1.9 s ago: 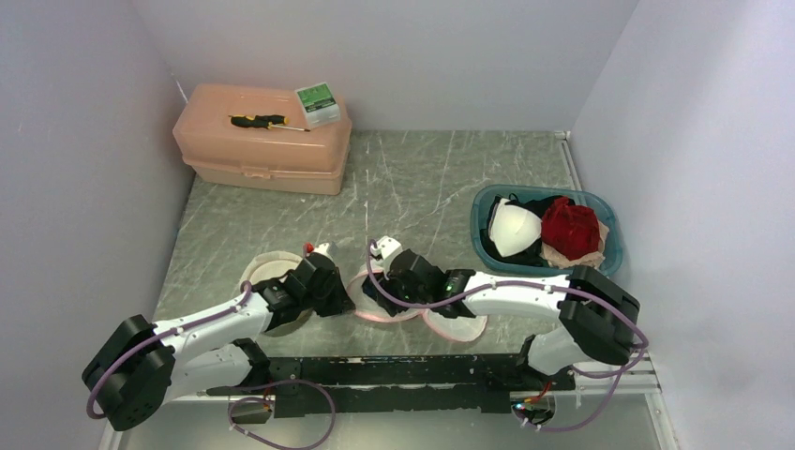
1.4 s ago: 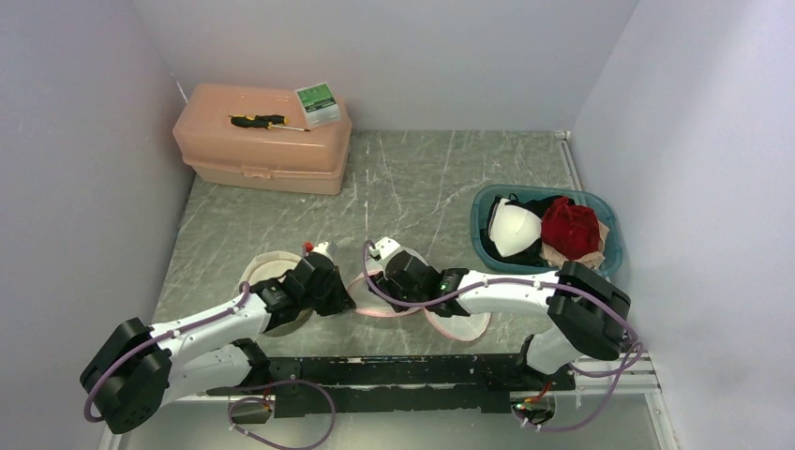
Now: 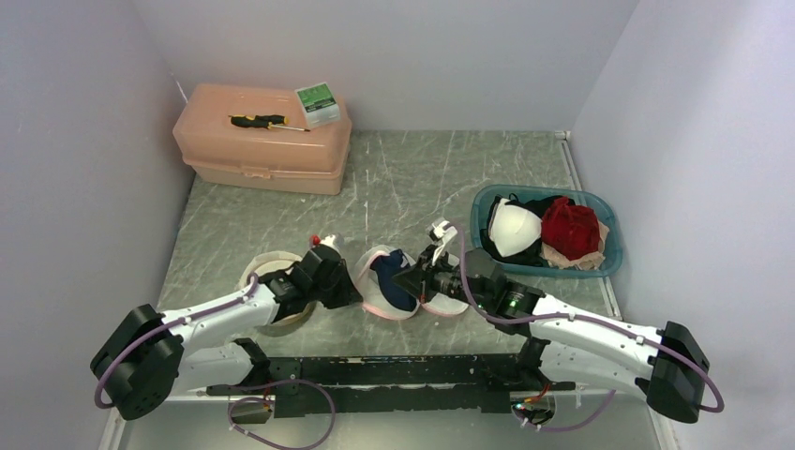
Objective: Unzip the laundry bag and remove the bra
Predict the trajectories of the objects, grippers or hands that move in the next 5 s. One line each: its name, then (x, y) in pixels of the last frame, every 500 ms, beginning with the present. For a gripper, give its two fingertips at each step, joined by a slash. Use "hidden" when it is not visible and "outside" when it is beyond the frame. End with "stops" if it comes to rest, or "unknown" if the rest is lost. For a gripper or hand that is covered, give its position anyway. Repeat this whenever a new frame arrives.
navy blue bra: (395, 281) (397, 282) (398, 284) (418, 269) (451, 242) (484, 215) (536, 208) (595, 206) (600, 215) (591, 224) (584, 231)
robot's left gripper: (361, 298)/(361, 298) (363, 291)/(363, 291) (364, 275)/(364, 275) (359, 285)/(359, 285) (359, 287)/(359, 287) (353, 287)/(357, 286) (346, 281)/(371, 278) (345, 271)/(373, 267) (325, 271)/(352, 258) (327, 278)/(354, 264) (328, 281)/(355, 267)
robot's right gripper: (393, 277)/(393, 276) (392, 284)/(392, 283) (397, 290)/(398, 289) (401, 270)/(401, 269) (415, 257)/(415, 257) (467, 222)/(467, 221) (528, 198)/(529, 198) (565, 189)/(566, 189) (575, 195)/(575, 195) (566, 203)/(567, 203) (545, 216)/(548, 218)

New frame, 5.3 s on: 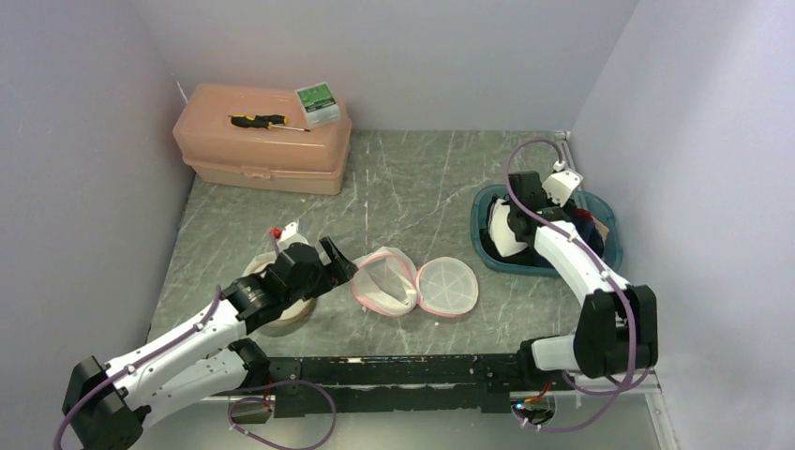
white mesh laundry bag with pink trim: (415, 282) (415, 282) (415, 282) (415, 282) (415, 282) (415, 282) (411, 285) (409, 266) (415, 233) (416, 226) (410, 248)
navy blue bra: (579, 235) (562, 240) stops
robot's left gripper: (327, 280)/(355, 266) (331, 283)/(357, 270) (333, 283)/(359, 272) (321, 279)/(351, 273) (336, 275)/(367, 277) (349, 273)/(364, 275) (352, 276)/(352, 276) (350, 287)/(350, 287) (354, 267)/(354, 267) (366, 251)/(366, 251) (355, 260)/(373, 257)
robot's right gripper: (531, 211)/(553, 226) (558, 201)/(564, 208) (542, 211)/(547, 219) (505, 178)/(523, 190) (466, 276)/(485, 283) (464, 293)/(485, 304) (462, 290)/(480, 303) (467, 294)/(467, 294) (470, 232)/(471, 232) (471, 214)/(472, 214) (455, 220)/(455, 220)

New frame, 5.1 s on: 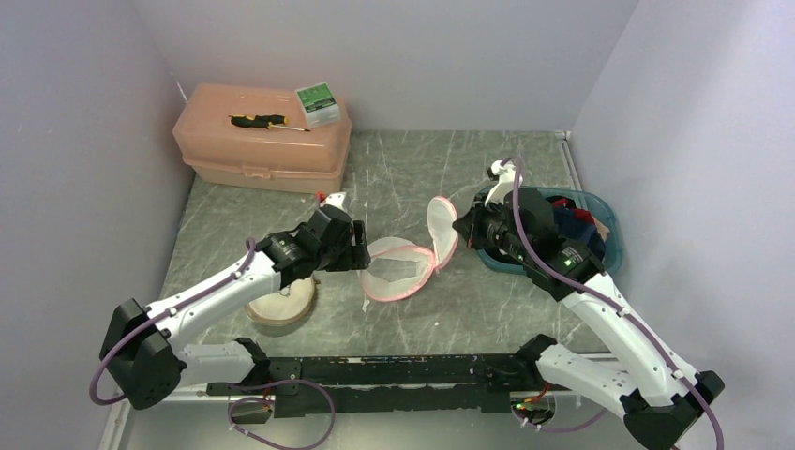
white mesh laundry bag with pink trim: (409, 252) (409, 252) (409, 252) (411, 245) (412, 234) (407, 237) (408, 230) (410, 247) (408, 249) (408, 253) (407, 257)
robot's left gripper: (341, 260)/(369, 258) (344, 253)/(372, 260) (353, 268)/(369, 273) (366, 271)/(366, 271) (367, 236)/(367, 236) (366, 238)/(366, 238) (369, 199)/(369, 199) (367, 257)/(367, 257) (357, 245)/(377, 237) (364, 229)/(386, 212) (401, 209)/(424, 182)
robot's right gripper: (455, 223)/(456, 223) (457, 223)/(457, 223) (455, 224)/(456, 224) (457, 218)/(458, 218) (454, 204)/(455, 204) (447, 213)/(447, 213) (468, 186)/(468, 186) (454, 220)/(454, 219) stops

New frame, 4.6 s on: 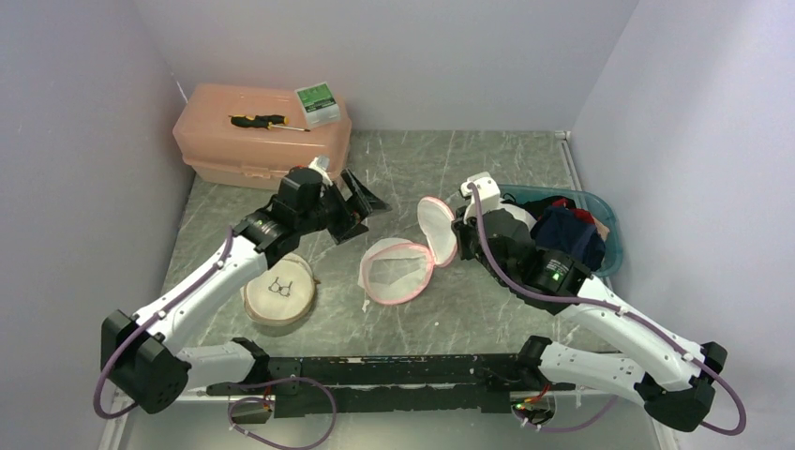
white mesh laundry bag with pink trim: (407, 254) (407, 257) (405, 261) (405, 260) (406, 259) (406, 259) (409, 251) (416, 232) (418, 238) (420, 235) (412, 220)
robot's left gripper: (368, 228)/(390, 208) (402, 212)/(426, 185) (412, 226)/(438, 202) (344, 265)/(376, 260) (348, 283)/(378, 290) (365, 277)/(393, 287) (376, 288)/(377, 289) (376, 225)/(376, 225) (377, 257)/(377, 257) (370, 230)/(370, 230) (376, 179)/(376, 179)
robot's right gripper: (454, 225)/(454, 225) (451, 224)/(451, 224) (446, 229)/(446, 229) (445, 233)/(445, 233) (451, 220)/(451, 220) (447, 220)/(448, 220) (451, 220)/(451, 220) (468, 195)/(468, 195) (470, 209)/(470, 209) (487, 187)/(487, 187) (485, 197)/(485, 197)

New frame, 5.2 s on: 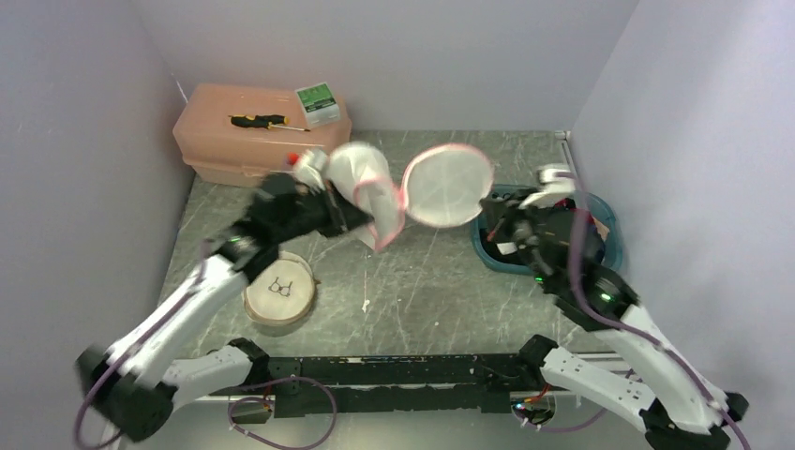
white mesh laundry bag with pink trim: (409, 193) (420, 218) (426, 231) (423, 254) (416, 263) (406, 272) (396, 276) stops
robot's left gripper: (373, 218)/(373, 218) (371, 210)/(371, 210) (373, 249)/(373, 249) (386, 257)/(386, 257) (386, 264)/(386, 264) (381, 269)/(381, 269) (371, 265)/(372, 265) (364, 270)/(364, 270) (352, 274)/(363, 269) (362, 250)/(366, 249) (384, 275)/(384, 275)
robot's right gripper: (482, 199)/(482, 199) (492, 191)/(492, 191) (486, 200)/(486, 200) (483, 213)/(484, 213) (469, 237)/(469, 237) (448, 247)/(448, 247) (410, 262)/(410, 262) (374, 282)/(387, 272) (406, 255)/(425, 248) (417, 260)/(433, 256) (420, 263)/(436, 261)

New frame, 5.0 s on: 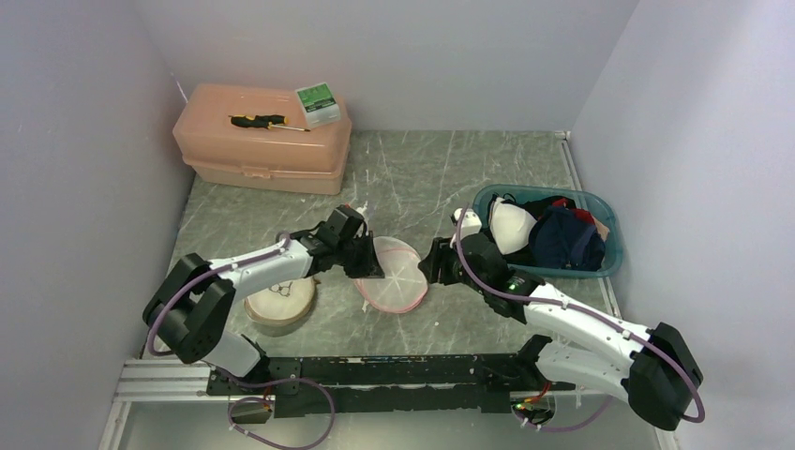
white mesh laundry bag with pink trim: (391, 275) (390, 274) (388, 273) (385, 273) (382, 268) (379, 249) (377, 240) stops
robot's left gripper: (383, 275)/(383, 275) (372, 273)/(372, 273) (369, 272)/(369, 272) (368, 273)/(368, 273) (365, 270)/(365, 270) (345, 256)/(356, 253) (338, 262)/(349, 259) (320, 253)/(334, 250) (307, 248)/(329, 243) (328, 262)/(354, 257) (343, 250)/(360, 246)
robot's right gripper: (420, 264)/(436, 261) (422, 271)/(438, 268) (416, 284)/(432, 282) (405, 285)/(419, 289) (407, 277)/(407, 278) (403, 254)/(403, 254) (396, 245)/(413, 248) (410, 234)/(443, 230) (457, 237)/(490, 237) (436, 256)/(467, 258) (432, 253)/(463, 253)

